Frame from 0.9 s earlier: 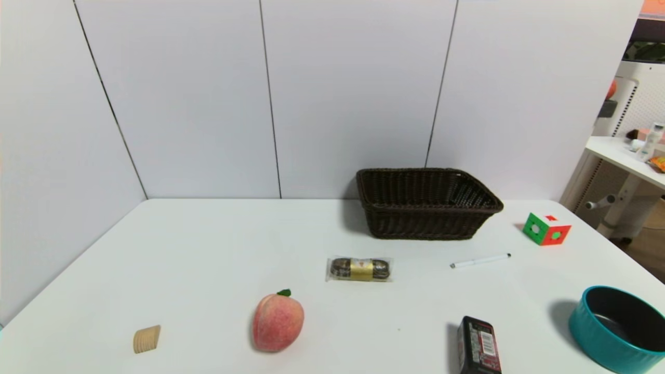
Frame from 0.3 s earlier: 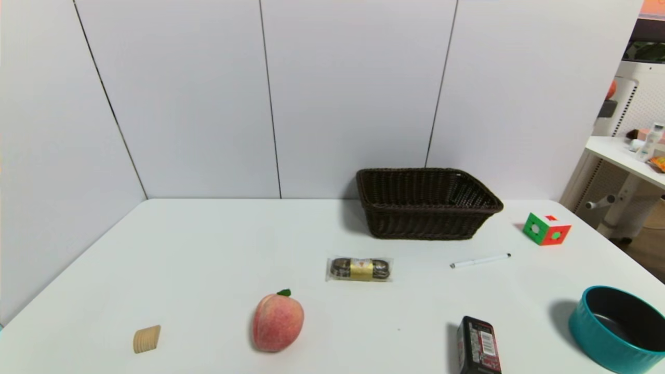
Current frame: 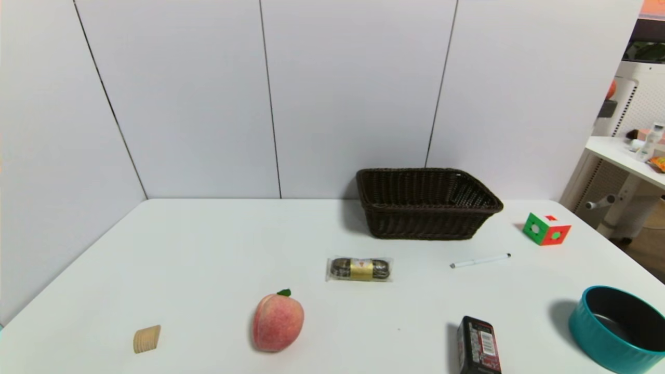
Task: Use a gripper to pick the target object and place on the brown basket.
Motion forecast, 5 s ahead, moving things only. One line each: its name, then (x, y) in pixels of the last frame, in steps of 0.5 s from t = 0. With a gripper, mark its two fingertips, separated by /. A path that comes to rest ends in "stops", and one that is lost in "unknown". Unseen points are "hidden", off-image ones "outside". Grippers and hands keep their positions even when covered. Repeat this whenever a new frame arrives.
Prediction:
teal plastic ladle: (625, 329) (625, 329) (625, 329) (625, 329) (625, 329) (625, 329) (616, 319) (620, 285) (603, 213) (543, 149) (470, 141)
robot's right gripper: outside (635, 249)/outside (602, 310)/outside (563, 318)/(628, 321) (536, 321)/(594, 323) (541, 327)/(583, 328) (561, 319)/(565, 319) (570, 285)/(574, 285) (564, 217)/(568, 217) (492, 140)/(495, 140) (435, 142)/(438, 142)

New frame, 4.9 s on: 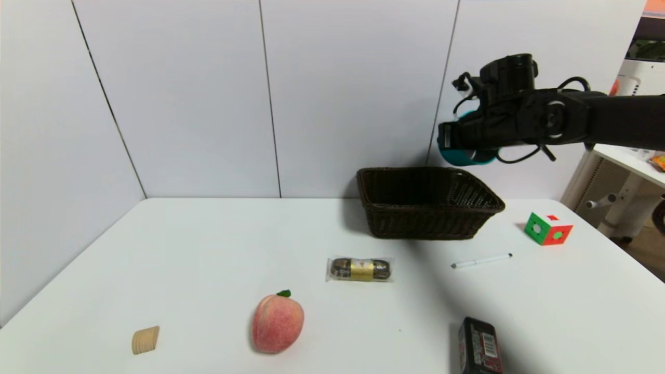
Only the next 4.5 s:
teal plastic ladle: (475, 137) (439, 165) (404, 194) stops
robot's right gripper: (440, 141)/(443, 140) (415, 159)/(418, 159) (399, 165)/(422, 162) (426, 147)/(462, 144) (504, 196)/(554, 191) (616, 274)/outside (657, 356)/outside outside outside outside

